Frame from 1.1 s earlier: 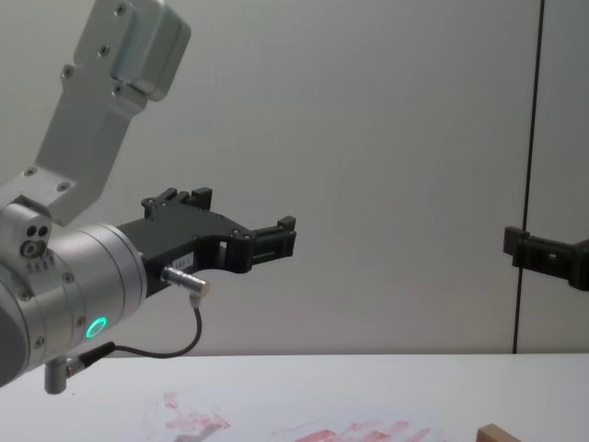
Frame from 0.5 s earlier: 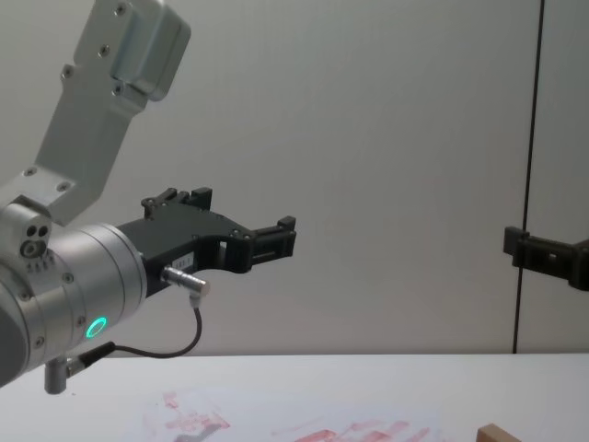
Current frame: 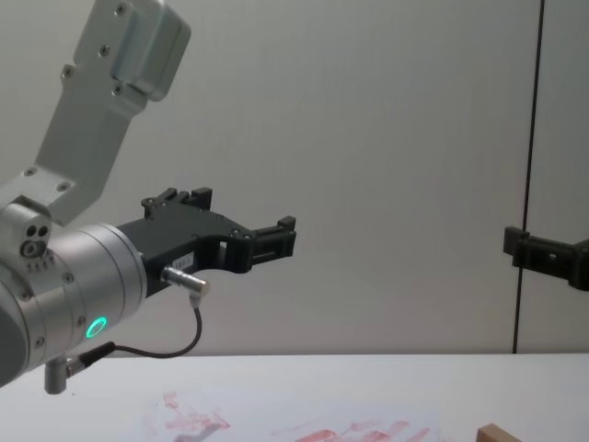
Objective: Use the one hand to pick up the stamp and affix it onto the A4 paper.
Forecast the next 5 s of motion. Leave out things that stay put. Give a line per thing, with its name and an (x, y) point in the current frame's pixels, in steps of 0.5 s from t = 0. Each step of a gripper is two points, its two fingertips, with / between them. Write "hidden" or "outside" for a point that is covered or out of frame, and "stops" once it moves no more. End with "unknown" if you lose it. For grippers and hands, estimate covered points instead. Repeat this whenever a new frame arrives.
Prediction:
wooden stamp: (498, 438) (498, 438) (498, 438) (498, 438) (498, 438) (498, 438) (498, 438) (489, 418) (466, 367) (418, 382) (391, 406)
right gripper: (509, 239)/(587, 219) (513, 248)/(587, 227) (526, 320)/(587, 297) (539, 392)/(587, 367) (502, 427)/(577, 405) (481, 440)/(549, 429) (478, 440)/(523, 438) (478, 422)/(502, 418) (450, 370)/(476, 361) (404, 386)/(429, 375) (378, 410)/(403, 401)

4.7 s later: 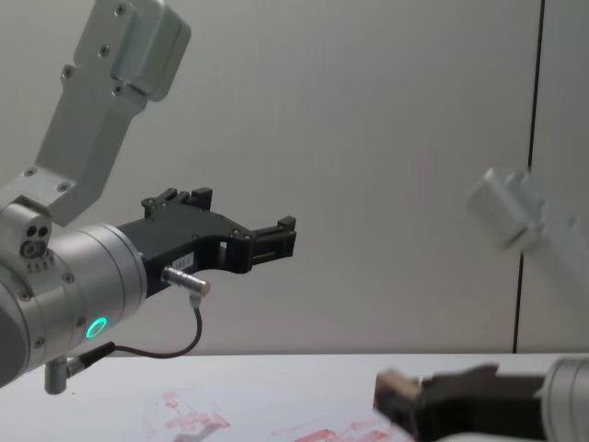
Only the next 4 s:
wooden stamp: (397, 395) (387, 413) (377, 432) (405, 426) (456, 405) (500, 395) (508, 424) (509, 434) (510, 436)
right gripper: (384, 400)/(408, 388) (375, 417)/(399, 410) (366, 435)/(391, 433) (392, 429)/(417, 427) (442, 408)/(467, 401) (484, 399)/(510, 389) (492, 433)/(520, 420) (486, 440)/(523, 431) (477, 440)/(527, 431)

